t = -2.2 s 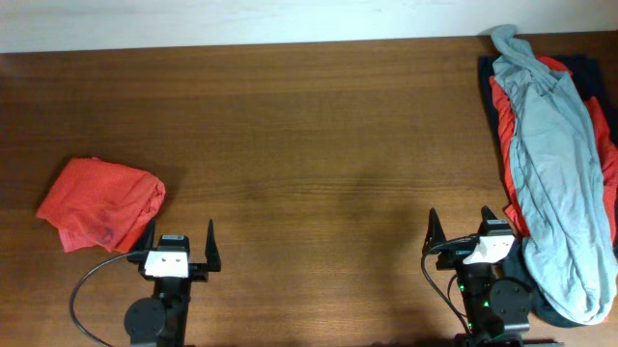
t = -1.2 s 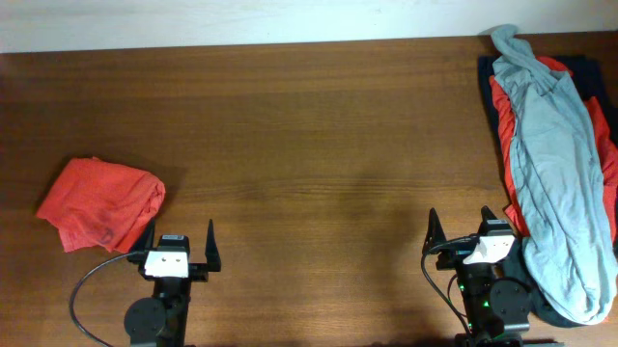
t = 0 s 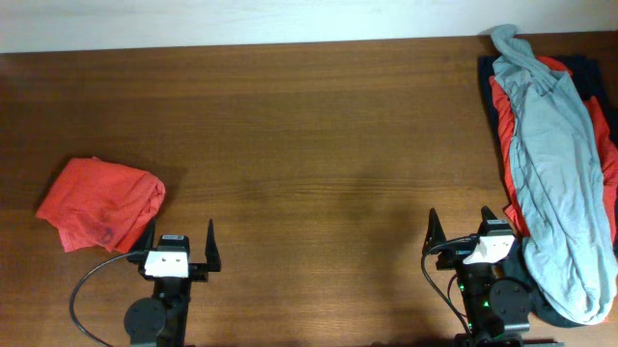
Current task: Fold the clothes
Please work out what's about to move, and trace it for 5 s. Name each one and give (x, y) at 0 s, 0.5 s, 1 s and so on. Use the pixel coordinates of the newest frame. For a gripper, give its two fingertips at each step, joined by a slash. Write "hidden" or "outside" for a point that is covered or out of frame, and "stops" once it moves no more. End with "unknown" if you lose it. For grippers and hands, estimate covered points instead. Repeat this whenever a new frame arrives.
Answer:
light blue t-shirt: (558, 183) (558, 183) (558, 183) (558, 183) (558, 183) (558, 183) (558, 183) (558, 181) (558, 175) (495, 144) (436, 127)
robot's left gripper: (155, 220)/(209, 221) (155, 220)/(209, 221) (154, 219)/(208, 220) (145, 197)/(201, 198) (163, 183)/(216, 189) stops
robot's right gripper: (433, 210)/(482, 208) (433, 210)/(482, 208) (428, 219)/(477, 216) (443, 210)/(496, 211) (479, 149)/(536, 159) (592, 126)/outside (586, 162)/outside (590, 173)/(593, 175) (598, 144)/(602, 147) (406, 113)/(411, 112) (355, 140)/(385, 130)

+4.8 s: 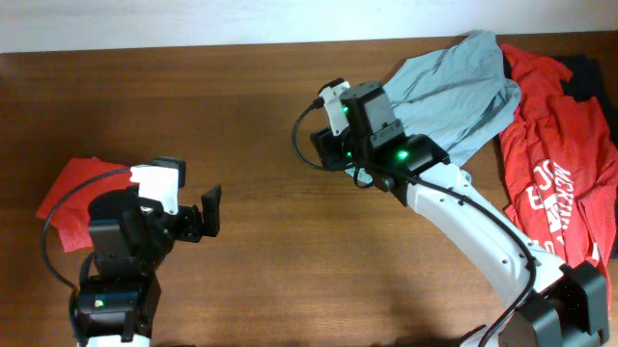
light blue t-shirt: (439, 125) (432, 130) (432, 130) (421, 128) (381, 158) stops
robot's left gripper: (165, 182)/(217, 188) (170, 184)/(220, 189) (171, 184)/(221, 189) (171, 181)/(221, 187) (169, 175)/(220, 181) (226, 183)/(269, 200) (257, 189)/(297, 208) (335, 204)/(359, 217) (324, 208)/(351, 213) (337, 209)/(346, 210) (331, 208)/(331, 208)
robot's right gripper: (316, 138)/(340, 126) (410, 161)/(444, 155) (417, 188)/(435, 186) (396, 189)/(397, 189) (335, 202)/(349, 194) (365, 207)/(385, 198) (363, 208)/(380, 201) (433, 180)/(455, 185) (445, 183)/(468, 190) stops

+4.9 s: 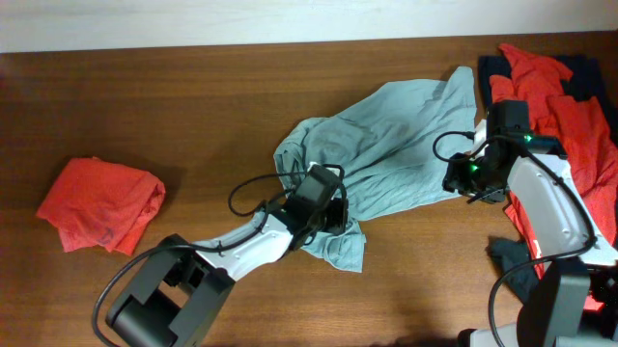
light blue t-shirt: (378, 159) (375, 159) (360, 158) (358, 159) (345, 152) (327, 157) (340, 191) (331, 148) (333, 36) (333, 112) (329, 144)
robot's left gripper: (340, 209)/(340, 209) (207, 164)/(207, 164) (185, 173)/(186, 173) (186, 174)/(186, 173) (186, 170)/(186, 170) (112, 128)/(112, 128) (60, 139)/(60, 139) (160, 62)/(160, 62) (123, 20)/(123, 20) (194, 145)/(194, 145) (202, 205)/(202, 205)
robot's right gripper: (444, 184)/(467, 191) (442, 184)/(467, 191) (439, 188)/(465, 195) (434, 192)/(453, 198) (452, 178)/(453, 178) (572, 114)/(573, 114) outside (516, 67)/(517, 67) (550, 62)/(551, 62) (492, 152)/(493, 152) (487, 191)/(488, 191)

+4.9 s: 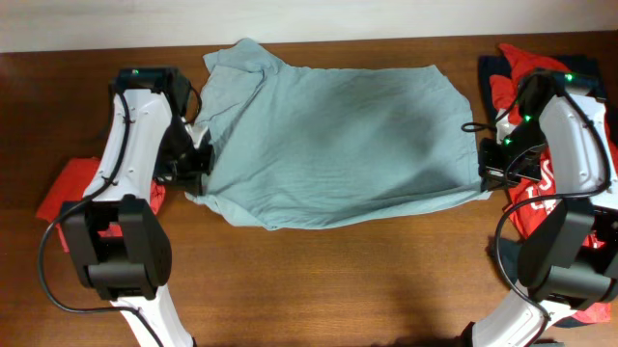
light blue t-shirt: (329, 142) (329, 154) (331, 146) (332, 138) (333, 133) stops
robot's left gripper: (201, 193)/(201, 193) (197, 227)/(197, 227) (199, 171)/(199, 171) (193, 157)/(193, 157) (198, 158)/(198, 158) (196, 154)/(196, 154) (208, 160)/(218, 157) (257, 177)/(268, 174) (255, 189)/(265, 186) (262, 197)/(270, 194) (266, 203)/(273, 200)
robot's right gripper: (483, 189)/(484, 189) (486, 213)/(486, 213) (486, 170)/(486, 170) (482, 165)/(484, 166) (483, 159)/(485, 160) (468, 149)/(477, 151) (463, 163)/(475, 166) stops

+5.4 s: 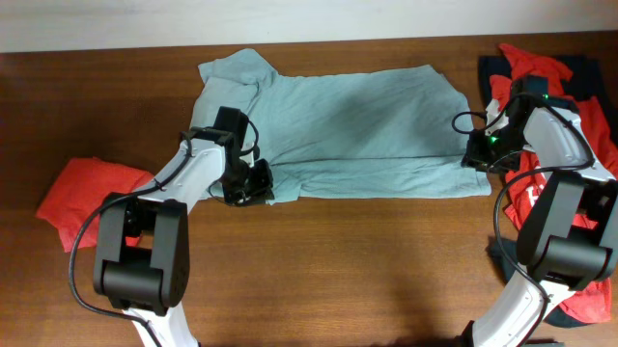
light blue t-shirt: (333, 133) (333, 133) (333, 133) (333, 133) (333, 133) (333, 133) (333, 133) (331, 141) (326, 160) (323, 175) (322, 179)
robot's left gripper: (266, 200)/(273, 197) (266, 192)/(272, 190) (275, 169)/(275, 169) (254, 117)/(268, 112) (229, 158)/(247, 152) (222, 179)/(241, 174) (221, 174)/(241, 169) (220, 190)/(240, 187) (211, 226)/(232, 225) (206, 248)/(226, 248) (201, 222)/(228, 220)
robot's right gripper: (462, 164)/(475, 168) (462, 165)/(475, 168) (462, 164)/(475, 168) (462, 164)/(475, 168) (461, 168)/(475, 171) (457, 150)/(472, 153) (454, 153)/(470, 157) (448, 173)/(467, 177) (454, 209)/(474, 214) (459, 222)/(480, 229) (467, 197)/(489, 205)

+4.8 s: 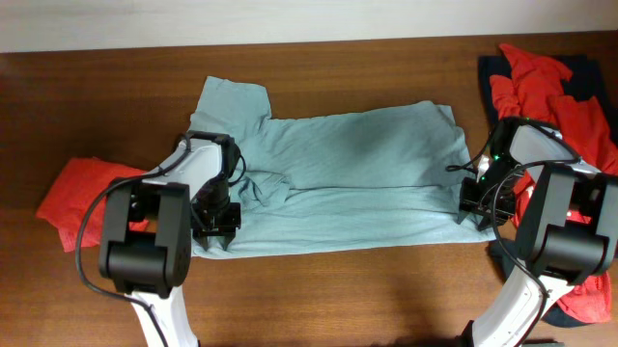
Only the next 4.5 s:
robot's left gripper: (208, 250)/(225, 249) (188, 131)/(229, 127) (181, 111)/(212, 109) (207, 119)/(212, 119) (210, 121)/(211, 121) (210, 121)/(212, 121) (210, 122)/(212, 122) (211, 122)/(211, 122) (205, 109)/(205, 109) (196, 107)/(196, 107)
robot's right gripper: (460, 223)/(479, 229) (474, 148)/(506, 157) (472, 148)/(504, 157) (477, 145)/(501, 151) (444, 93)/(471, 94) (438, 103)/(459, 108) (438, 106)/(457, 112) (441, 110)/(443, 110) (475, 110)/(476, 110) (475, 119)/(477, 120)

